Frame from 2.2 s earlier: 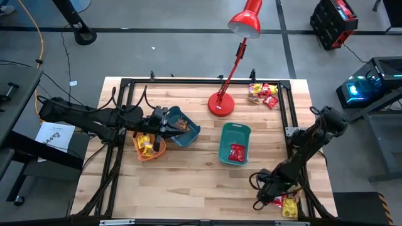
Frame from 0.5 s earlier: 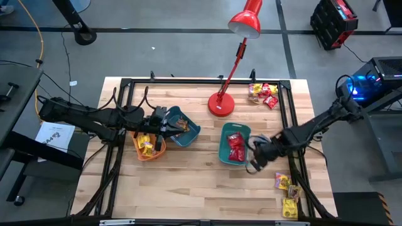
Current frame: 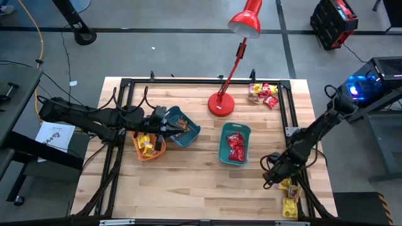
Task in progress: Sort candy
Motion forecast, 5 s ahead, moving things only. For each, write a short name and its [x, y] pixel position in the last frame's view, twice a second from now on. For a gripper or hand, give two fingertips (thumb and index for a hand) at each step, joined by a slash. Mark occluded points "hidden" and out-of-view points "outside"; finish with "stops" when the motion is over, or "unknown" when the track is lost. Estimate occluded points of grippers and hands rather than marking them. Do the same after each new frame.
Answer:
yellow and pink candy packet: [283, 181] hidden hidden hidden hidden [148, 149] stops
robot's left gripper: [184, 130]/[184, 130] [184, 130]/[184, 130] [184, 126]/[184, 126] [164, 111]/[164, 111] [158, 102]/[158, 102] [159, 104]/[159, 104] [160, 106]/[160, 106] [166, 110]/[166, 110] [170, 112]/[170, 112] [176, 115]/[176, 115] [166, 100]/[166, 100]
robot's right gripper: [276, 182]/[283, 179] [267, 175]/[268, 175] [235, 148]/[235, 148] [184, 139]/[184, 139] [149, 143]/[149, 143] [160, 145]/[161, 139] [223, 162]/[223, 155] [274, 197]/[278, 191] [283, 204]/[288, 198] [285, 207]/[285, 206] [233, 169]/[233, 169]

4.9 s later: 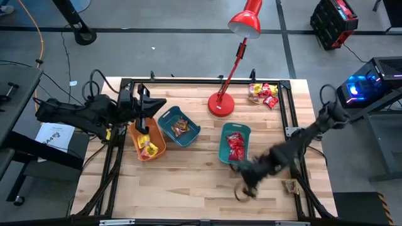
yellow candy packet: hidden [180, 134] [148, 140] [151, 143] stops
yellow and pink candy packet: [255, 89] [255, 89] [255, 89] [255, 89] [255, 89] hidden [255, 90] [249, 93] [227, 105] [171, 130] [150, 138]
robot's left gripper: [166, 100]/[166, 100] [158, 101]/[158, 101] [153, 98]/[153, 98] [152, 100]/[152, 100] [155, 103]/[155, 103] [158, 99]/[158, 99] [160, 99]/[160, 99] [160, 96]/[160, 96] [158, 92]/[158, 92] stops
robot's right gripper: [246, 184]/[246, 184] [182, 130]/[182, 130] [149, 133]/[150, 131] [180, 131]/[182, 124] [230, 114]/[235, 109] [253, 92]/[259, 95] [255, 87]/[259, 91] [255, 82]/[255, 83] [231, 103]/[231, 103] [174, 129]/[174, 129] [151, 136]/[152, 134]

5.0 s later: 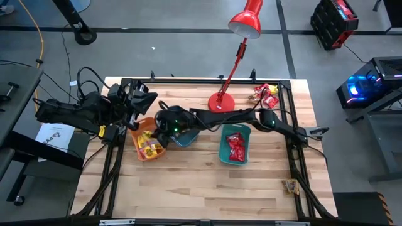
yellow candy packet: [272, 90] [272, 90] hidden hidden hidden hidden hidden hidden hidden [258, 94] [220, 109]
brown candy packet: [254, 99] [254, 99] [254, 99] [254, 99] [254, 99] [254, 99] [253, 100] [252, 102] [252, 106] [250, 112] hidden
red candy packet: [262, 91] [262, 91] [262, 91] [262, 91] [262, 91] [261, 92] [258, 91] [255, 91] [253, 94] [250, 101] [250, 101]
operator's hand: outside outside outside outside [271, 217]/[278, 214] [264, 211]/[273, 208] [262, 208]/[271, 204] [261, 206]/[269, 203] [260, 211]/[269, 207] outside outside
robot's left gripper: [156, 94]/[156, 94] [156, 95]/[156, 95] [158, 96]/[158, 96] [159, 95]/[159, 95] [159, 95]/[159, 95] [161, 97]/[161, 97] [166, 101]/[166, 101] [165, 102]/[165, 102] [166, 104]/[166, 104] [166, 103]/[166, 103] [168, 97]/[168, 97]
robot's right gripper: [151, 136]/[152, 134] [183, 134]/[184, 128] [239, 110]/[245, 107] [267, 91]/[272, 94] [273, 88]/[275, 91] [275, 90]/[276, 92] [271, 91]/[272, 93] [267, 86]/[268, 88] [262, 90]/[262, 90] [270, 84]/[270, 84] [234, 96]/[234, 96]

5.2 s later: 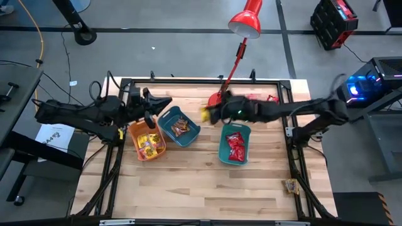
yellow candy packet: [205, 114] [185, 125] [165, 136] [148, 145] stops
brown candy packet: hidden hidden hidden [250, 112] hidden hidden hidden hidden hidden [185, 137] [185, 137]
robot's left gripper: [171, 98]/[171, 98] [162, 86]/[162, 86] [160, 88]/[160, 88] [157, 92]/[157, 92] [159, 93]/[159, 93] [161, 95]/[161, 95] [163, 94]/[163, 94] [164, 93]/[164, 93] [166, 95]/[166, 95] [169, 99]/[169, 99] [169, 99]/[169, 99]
robot's right gripper: [207, 107]/[207, 107] [160, 129]/[160, 129] [145, 134]/[146, 131] [185, 121]/[187, 115] [236, 113]/[241, 111] [248, 110]/[253, 111] [240, 113]/[240, 113] [192, 117]/[193, 117] [195, 125]/[200, 120] [254, 156]/[260, 151] [282, 185]/[289, 180]

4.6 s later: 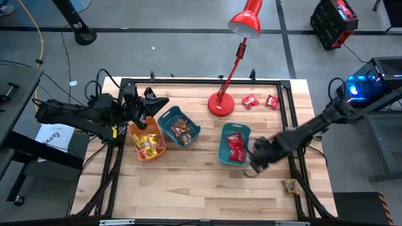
brown candy packet: [291, 186] [291, 186] hidden hidden [191, 126] stops
red candy packet: [250, 101] [250, 101] [250, 101] [250, 101] hidden hidden [250, 101] [248, 104] [246, 107] [244, 110] [243, 112]
red desk lamp: [236, 58] [236, 58] [236, 58] [236, 58] [236, 58] [236, 58] [236, 58] [232, 66] [228, 73] [226, 74] [225, 70]
robot's right gripper: [263, 163]/[270, 159] [285, 184]/[292, 180] [279, 184]/[279, 183] [218, 142]/[218, 142] [185, 119]/[187, 118] [228, 99]/[234, 96] [249, 92]/[256, 91] [245, 102]/[251, 101] [243, 108]/[243, 108] [243, 113]/[243, 113] [241, 112]/[241, 112]

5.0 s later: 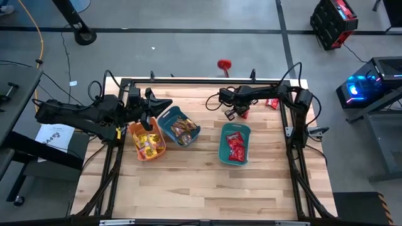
red candy packet: [235, 139] [235, 139] hidden hidden [235, 139] [235, 139] [235, 139] [235, 145] [234, 152] stops
red candy packet: [243, 112] [237, 107] [229, 144] [228, 144] [226, 144] [225, 144] [225, 144] [225, 148] [224, 152] stops
red candy packet: [272, 102] [272, 102] [272, 102] hidden hidden hidden hidden hidden [234, 145] [231, 154] [230, 157]
teal green basket: [234, 144] [234, 144] [234, 144] [234, 144] [234, 144] [234, 144] [234, 144] [233, 149] [232, 155] stops
robot's left gripper: [172, 100]/[172, 100] [172, 99]/[172, 99] [172, 98]/[172, 98] [172, 99]/[172, 99] [172, 99]/[172, 99] [172, 99]/[172, 99] [172, 100]/[172, 100] [172, 100]/[172, 100] [173, 102]/[173, 102] [176, 115]/[176, 115] [161, 133]/[161, 133]
robot's right gripper: [241, 112]/[241, 112] [234, 104]/[234, 104] [233, 141]/[233, 140] [241, 127]/[247, 122] [264, 108]/[271, 110] [270, 99]/[275, 101] [264, 103]/[268, 105] [259, 126]/[259, 126] [240, 137]/[240, 137] [234, 156]/[236, 155] [226, 144]/[230, 142]

